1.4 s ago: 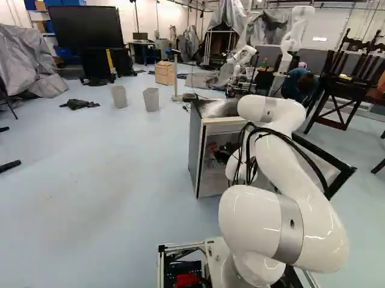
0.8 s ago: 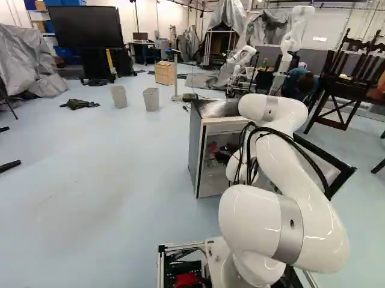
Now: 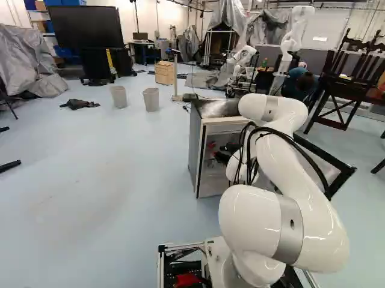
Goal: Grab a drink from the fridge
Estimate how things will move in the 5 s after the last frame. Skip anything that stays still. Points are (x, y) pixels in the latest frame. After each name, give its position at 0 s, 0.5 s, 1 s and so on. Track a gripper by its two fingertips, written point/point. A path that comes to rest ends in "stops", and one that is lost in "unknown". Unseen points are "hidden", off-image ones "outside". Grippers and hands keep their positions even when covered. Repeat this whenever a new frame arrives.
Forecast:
robot's right gripper: (213, 152)/(214, 152) (213, 153)/(214, 153) (213, 152)/(214, 152) (217, 149)/(218, 149) (222, 148)/(223, 148) (227, 146)/(228, 146) (233, 146)/(234, 146) (236, 149)/(237, 149) (236, 149)/(237, 149) (234, 146)/(235, 146) (230, 140)/(231, 141)

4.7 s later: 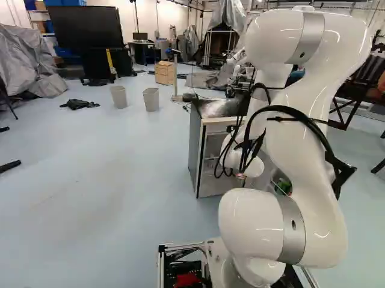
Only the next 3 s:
robot's right gripper: (232, 144)/(234, 144) (228, 138)/(229, 138) (221, 132)/(222, 132) (216, 129)/(217, 129) (212, 128)/(214, 128) stops

